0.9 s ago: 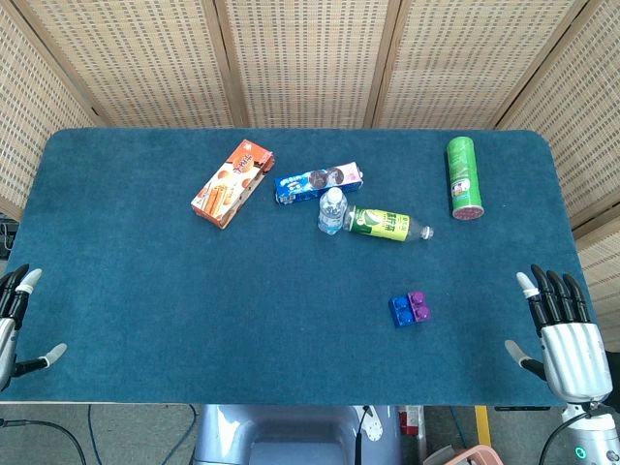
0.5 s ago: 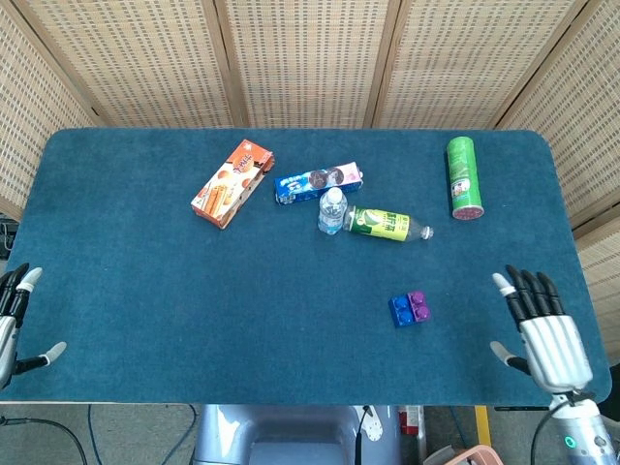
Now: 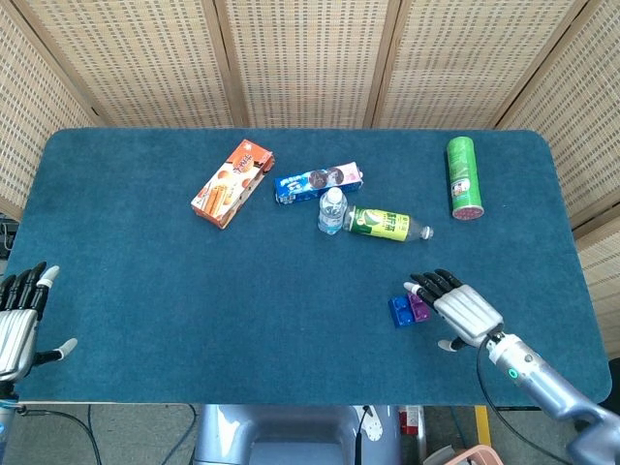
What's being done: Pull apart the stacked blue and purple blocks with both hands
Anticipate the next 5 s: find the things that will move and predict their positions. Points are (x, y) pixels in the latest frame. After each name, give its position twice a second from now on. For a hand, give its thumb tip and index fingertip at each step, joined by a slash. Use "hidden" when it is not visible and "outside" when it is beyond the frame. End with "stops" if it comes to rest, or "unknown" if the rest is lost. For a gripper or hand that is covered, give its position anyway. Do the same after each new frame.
blue block: (401, 311) (401, 311) (401, 311) (396, 306) (370, 291) (326, 277) (296, 268) (286, 271) (284, 271) (283, 268) (261, 263)
purple block: (418, 306) (418, 306) (418, 306) (414, 303) (391, 288) (348, 275) (318, 267) (309, 270) (307, 270) (309, 267) (325, 259)
left hand: (75, 341)/(56, 267) (79, 341)/(63, 268) (77, 340)/(60, 267) (78, 341)/(62, 269) (99, 327)/(89, 255) (163, 305)/(164, 233) (224, 296)/(232, 224) (261, 296)/(268, 225) (283, 296)/(291, 243) (283, 291)/(288, 248) (254, 284)/(258, 244)
right hand: (440, 343)/(406, 285) (438, 330)/(405, 276) (431, 325)/(406, 284) (423, 319)/(404, 283) (396, 306)/(383, 269) (350, 295)/(341, 256) (317, 287)/(313, 248) (309, 291)/(304, 251) (306, 291)/(303, 251) (308, 289)/(306, 248) (325, 281)/(324, 241)

